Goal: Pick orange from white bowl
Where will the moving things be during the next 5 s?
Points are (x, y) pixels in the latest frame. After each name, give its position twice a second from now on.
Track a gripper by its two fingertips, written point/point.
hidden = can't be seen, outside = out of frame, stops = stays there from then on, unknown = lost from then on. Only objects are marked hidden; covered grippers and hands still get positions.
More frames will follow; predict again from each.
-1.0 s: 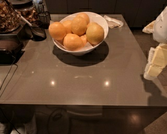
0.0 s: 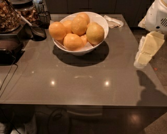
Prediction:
robot gripper: (139, 66)/(139, 26) (126, 59)/(129, 23) (117, 55)/(124, 21) (108, 50)/(116, 19) (98, 45)/(109, 17) (91, 41)/(104, 16) (90, 39)/(103, 17) (89, 37)/(102, 18) (89, 37)/(101, 20) (89, 39)/(101, 23) (89, 40)/(100, 25)

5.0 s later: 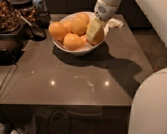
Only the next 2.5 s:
greenish orange: (95, 34) (95, 34) (95, 34) (94, 33) (97, 30) (101, 27)
robot gripper: (89, 40)/(100, 25) (89, 42)/(99, 28) (89, 41)/(99, 30) (89, 40)/(98, 28) (93, 38)/(101, 24) (98, 36)/(105, 21)

